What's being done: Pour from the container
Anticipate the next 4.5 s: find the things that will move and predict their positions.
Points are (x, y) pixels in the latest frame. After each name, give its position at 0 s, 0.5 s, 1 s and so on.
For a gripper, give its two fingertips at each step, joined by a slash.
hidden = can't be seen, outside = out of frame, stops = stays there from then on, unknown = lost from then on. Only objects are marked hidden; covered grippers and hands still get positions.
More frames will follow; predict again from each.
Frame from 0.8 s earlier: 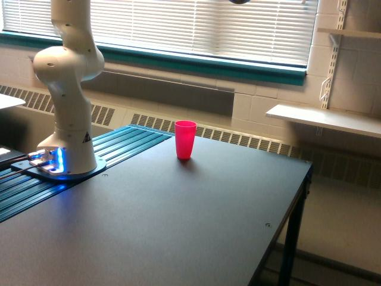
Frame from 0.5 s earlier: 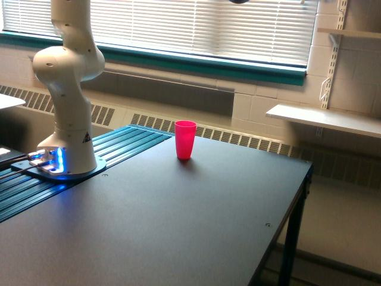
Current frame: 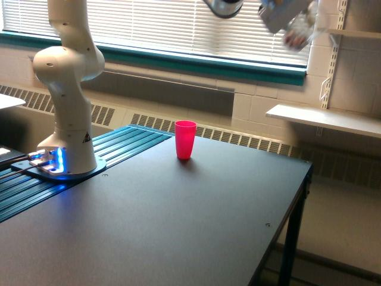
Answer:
clear plastic cup: (305, 29) (264, 62) (236, 69) (208, 77) (192, 85) (183, 93) (181, 99) (178, 106) stops
small red and white pieces: (295, 41) (252, 70) (225, 77) (197, 84) (182, 91) (175, 97) (173, 103) (171, 110) (176, 116) (185, 122)
gripper: (310, 26)/(308, 28) (265, 63)/(263, 63) (235, 75)/(234, 75) (209, 79)/(208, 79) (191, 87)/(189, 87) (181, 95)/(179, 95) (177, 102)/(175, 103) (176, 109)/(174, 110) stops

